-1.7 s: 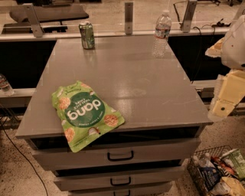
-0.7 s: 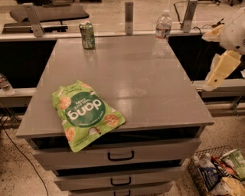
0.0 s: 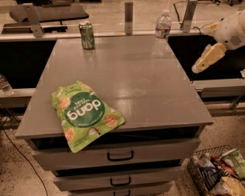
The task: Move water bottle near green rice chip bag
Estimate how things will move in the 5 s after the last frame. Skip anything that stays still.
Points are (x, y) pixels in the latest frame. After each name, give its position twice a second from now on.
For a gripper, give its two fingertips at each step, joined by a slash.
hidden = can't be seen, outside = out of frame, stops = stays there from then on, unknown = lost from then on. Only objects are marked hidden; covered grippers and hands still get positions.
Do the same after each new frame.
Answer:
clear plastic water bottle: (162, 35) (162, 35) (162, 35) (162, 35) (162, 35) (162, 35) (162, 35) (162, 35) (162, 35) (167, 32) (177, 24)
robot gripper: (195, 70)/(202, 29) (193, 67)/(203, 27) (185, 64)/(199, 26) (176, 60)/(192, 27) (166, 57)/(186, 28) (159, 53)/(179, 30) (154, 49)/(169, 31) (150, 44)/(161, 32) (151, 40)/(156, 33) (158, 36)/(161, 30) (167, 30)/(171, 25)

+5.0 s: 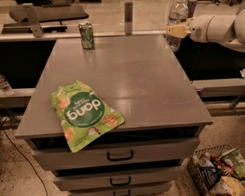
clear plastic water bottle: (177, 24) (173, 25) (162, 33) (148, 45) (130, 56) (111, 65) (103, 67) (102, 67) (101, 70) stops
robot gripper: (167, 30)/(171, 25) (164, 31)/(168, 25) (153, 40)/(157, 32) (139, 52)/(144, 43) (122, 63)/(126, 51) (103, 73)/(106, 60) (96, 77)/(98, 61) (95, 77)/(97, 61) (94, 80)/(96, 63) (93, 80)/(94, 64) (92, 82)/(94, 64)

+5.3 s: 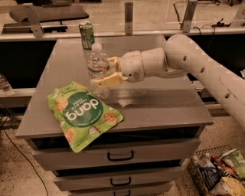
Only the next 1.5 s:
robot gripper: (92, 83)/(94, 64) (96, 95)/(99, 60) (107, 91)/(109, 51) (114, 83)/(117, 43)

